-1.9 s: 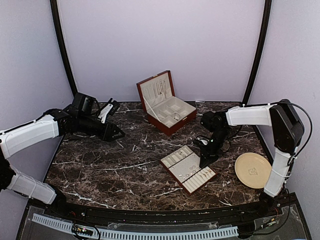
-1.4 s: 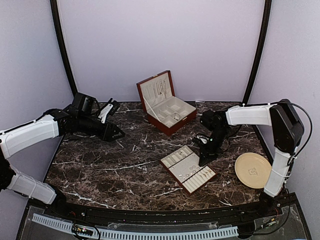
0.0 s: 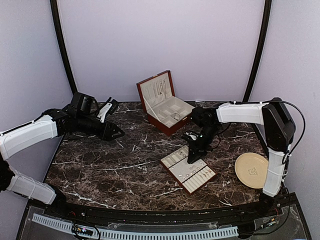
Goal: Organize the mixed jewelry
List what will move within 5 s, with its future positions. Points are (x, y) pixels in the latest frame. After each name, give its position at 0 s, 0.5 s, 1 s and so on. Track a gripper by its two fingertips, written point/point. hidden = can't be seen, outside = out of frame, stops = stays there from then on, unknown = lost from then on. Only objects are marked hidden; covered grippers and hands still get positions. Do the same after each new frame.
robot's right gripper: (189, 162)/(191, 162) (187, 161)/(188, 161) (186, 161)/(188, 161) (187, 160)/(188, 160) (187, 160)/(188, 160) (187, 160)/(188, 160) (187, 160)/(189, 160) (185, 158)/(190, 158) (184, 158)/(189, 158) (180, 155)/(186, 154) (178, 157)/(182, 153)

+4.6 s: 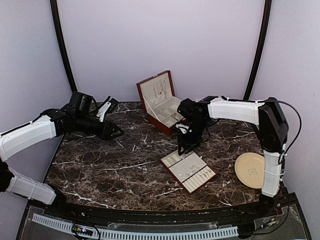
robot's right gripper: (179, 154)/(185, 153) (178, 156)/(183, 153) (180, 158)/(184, 155) (182, 159)/(185, 156) (182, 160)/(185, 157) (183, 159)/(184, 158) (185, 159)/(186, 158) (182, 154)/(184, 154) (184, 154)/(185, 153) (185, 156)/(187, 156) (185, 157)/(186, 156)

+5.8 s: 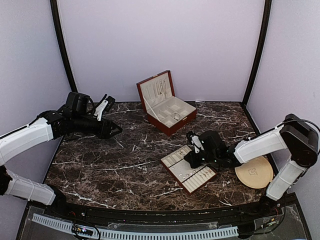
cream-lined jewelry tray: (188, 170) (189, 170) (189, 171) (190, 172) (190, 172) (190, 172) (190, 172) (190, 172) (193, 171) (194, 167) (195, 166)
robot's left gripper: (116, 127)/(122, 130) (116, 127)/(122, 130) (116, 127)/(122, 130) (116, 125)/(121, 129) (115, 125)/(121, 128) (115, 124)/(122, 127) (117, 122)/(125, 122) (119, 124)/(126, 124) (126, 98)/(136, 97) (130, 84)/(143, 85) (140, 92)/(145, 93)
robot's right gripper: (185, 158)/(186, 158) (186, 160)/(187, 159) (186, 161)/(188, 160) (188, 166)/(193, 163) (184, 157)/(188, 156) (189, 149)/(195, 148) (189, 152)/(194, 150) (190, 151)/(192, 151) (194, 151)/(195, 150) (198, 146)/(199, 146) (198, 146)/(199, 146)

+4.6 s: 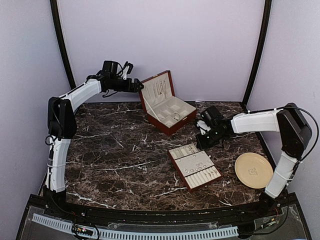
red-brown jewelry box: (166, 105) (165, 105) (162, 108) (161, 118) (162, 125) (163, 133) (164, 140) stops
cream-lined jewelry tray: (194, 166) (196, 165) (201, 163) (200, 148) (196, 146) (191, 144) (187, 142) (184, 142) (180, 142) (177, 143) (174, 145)
robot's left gripper: (132, 87)/(144, 88) (141, 92)/(145, 92) (138, 98)/(141, 98) (134, 113)/(138, 114) (136, 134)/(142, 134) (144, 143)/(154, 143) (143, 142)/(154, 143) (139, 140)/(151, 142) (135, 143)/(147, 145) (132, 142)/(145, 145) (131, 142)/(145, 146)
robot's right gripper: (198, 146)/(199, 146) (199, 145)/(200, 145) (210, 145)/(211, 145) (213, 129)/(214, 129) (215, 128)/(216, 128) (214, 131)/(215, 131) (208, 127)/(209, 128) (204, 128)/(205, 128) (202, 130)/(203, 130) (199, 133)/(200, 134) (196, 136)/(199, 137)

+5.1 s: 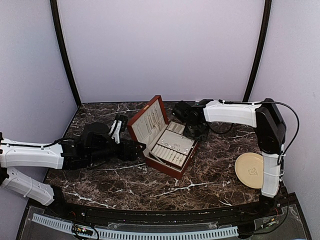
red-brown jewelry box: (164, 140) (164, 140) (164, 140) (165, 140) (171, 143) (172, 148) stops
robot's left gripper: (131, 142)/(145, 146) (129, 142)/(144, 145) (128, 131)/(141, 132) (127, 124)/(141, 124) (152, 135)/(160, 139) (166, 138)/(173, 141) (174, 151)/(180, 153) (175, 155)/(180, 157) (130, 129)/(143, 131) (71, 131)/(86, 127) (66, 133)/(82, 131)
robot's right gripper: (195, 137)/(198, 138) (195, 138)/(204, 140) (203, 129)/(218, 132) (203, 124)/(220, 128) (205, 126)/(221, 129) (196, 129)/(207, 131) (185, 131)/(193, 131) (182, 134)/(190, 135) (204, 126)/(217, 129) (250, 127)/(263, 132) (252, 126)/(265, 130)

